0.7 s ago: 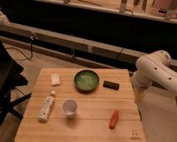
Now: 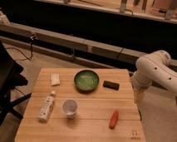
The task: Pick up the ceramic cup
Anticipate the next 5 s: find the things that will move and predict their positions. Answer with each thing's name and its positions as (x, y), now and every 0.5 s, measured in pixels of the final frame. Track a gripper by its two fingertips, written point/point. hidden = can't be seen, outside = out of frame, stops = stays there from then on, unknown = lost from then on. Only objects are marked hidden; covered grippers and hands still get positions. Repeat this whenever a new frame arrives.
robot's right gripper: (137, 102)/(131, 82) (137, 102)/(131, 82) (137, 102)/(131, 82) (135, 101)/(130, 81) (134, 101)/(128, 81) (132, 101)/(126, 81) (131, 100)/(124, 81) (129, 100)/(122, 80) (127, 100)/(120, 81) (125, 100)/(118, 81) (122, 100)/(114, 81)

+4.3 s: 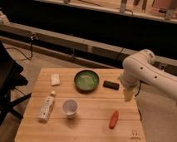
robot's right gripper: (126, 100)/(119, 81) (123, 100)/(116, 81) (121, 100)/(112, 81) (118, 100)/(109, 81) (114, 100)/(105, 81) (111, 100)/(101, 82) (107, 100)/(97, 82) (103, 100)/(92, 83) (96, 101)/(85, 85) (92, 102)/(80, 86) (89, 104)/(77, 88)

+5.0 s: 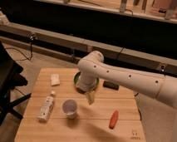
robot's right gripper: (89, 104)/(77, 88) (91, 104)/(73, 92) (90, 106)/(71, 98) (90, 108)/(70, 103) (90, 109)/(70, 103) (90, 110)/(70, 105) (90, 111)/(70, 106) (90, 110)/(70, 105) (90, 110)/(71, 105) stops

